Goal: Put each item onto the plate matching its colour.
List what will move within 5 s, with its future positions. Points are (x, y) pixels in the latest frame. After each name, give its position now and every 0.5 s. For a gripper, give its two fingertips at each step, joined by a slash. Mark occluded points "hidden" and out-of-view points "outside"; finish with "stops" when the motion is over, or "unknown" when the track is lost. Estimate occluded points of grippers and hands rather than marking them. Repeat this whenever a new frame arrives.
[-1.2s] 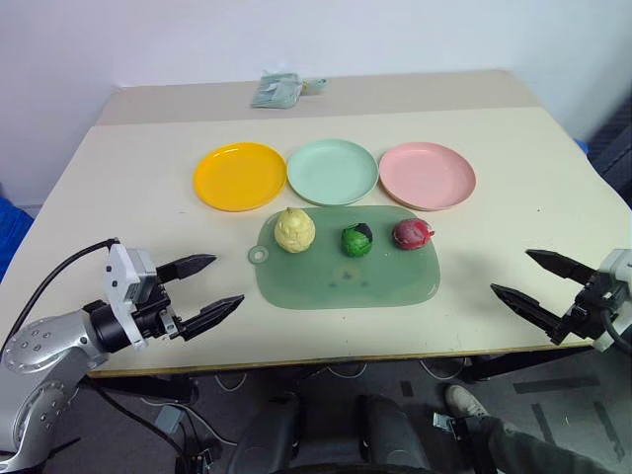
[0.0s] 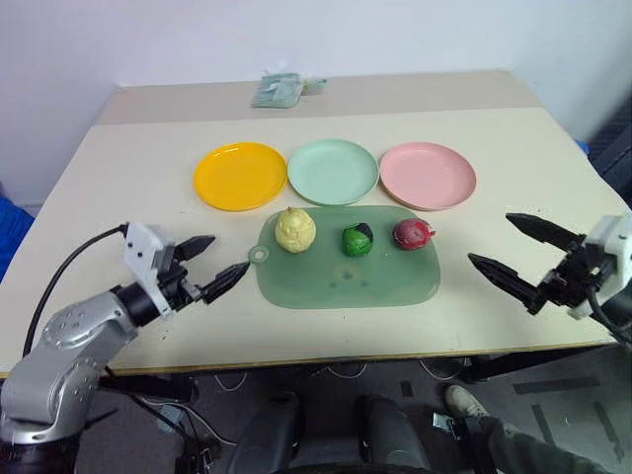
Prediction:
pale yellow pear-shaped fruit: (294, 230) (294, 230) (297, 227) (291, 217) (249, 177) (231, 166) (226, 172) (225, 173) (231, 172) (236, 172) (238, 172)
left gripper: (215, 237)/(250, 263) (256, 218)/(291, 236) (280, 213)/(316, 230) (274, 204)/(313, 217) (233, 171)/(268, 172) (209, 163)/(249, 159) (202, 164)/(249, 161) (227, 178)/(268, 187) (274, 208)/(301, 233) (315, 224)/(333, 259) (348, 220)/(363, 256)
right gripper: (506, 215)/(468, 255) (453, 216)/(427, 262) (442, 220)/(419, 267) (444, 220)/(420, 268) (429, 201)/(403, 246) (409, 173)/(380, 215) (396, 162)/(364, 202) (407, 185)/(374, 225) (431, 221)/(400, 262) (457, 249)/(424, 290) (488, 263)/(446, 303)

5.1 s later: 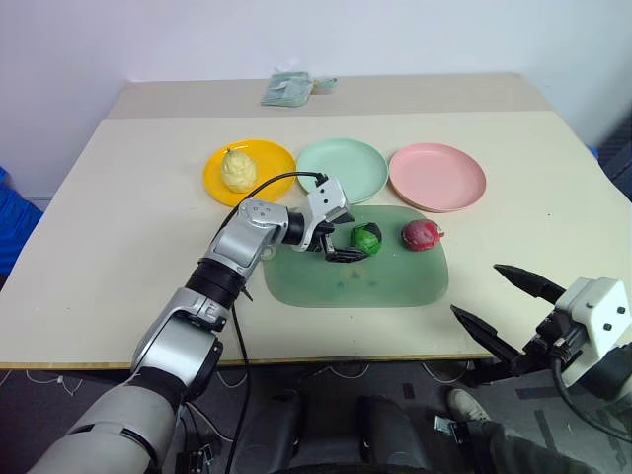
pale yellow pear-shaped fruit: (238, 172) (238, 172) (238, 172) (238, 172) (238, 172) (227, 174) (221, 175) stops
green round vegetable: (365, 239) (365, 239) (365, 206) (345, 175) (333, 175) (326, 183) (322, 186) stops
red round fruit: (422, 235) (422, 235) (422, 235) (422, 235) (422, 235) (412, 233) (406, 232) (407, 231) (404, 218) (411, 201) (419, 184)
left gripper: (354, 219)/(369, 255) (363, 222)/(379, 260) (356, 193)/(378, 221) (332, 169)/(358, 181) (312, 165)/(352, 170) (299, 172)/(336, 191) (268, 214)/(287, 255) (253, 239)/(268, 288) (257, 234)/(278, 282) (241, 221)/(273, 259) (226, 208)/(269, 236)
right gripper: (494, 266)/(450, 305) (485, 251)/(440, 292) (472, 235)/(427, 277) (451, 206)/(404, 246) (437, 182)/(388, 218) (434, 182)/(387, 213) (425, 199)/(387, 224) (418, 210)/(386, 231) (414, 204)/(384, 219) (426, 169)/(391, 183) (437, 134)/(398, 147)

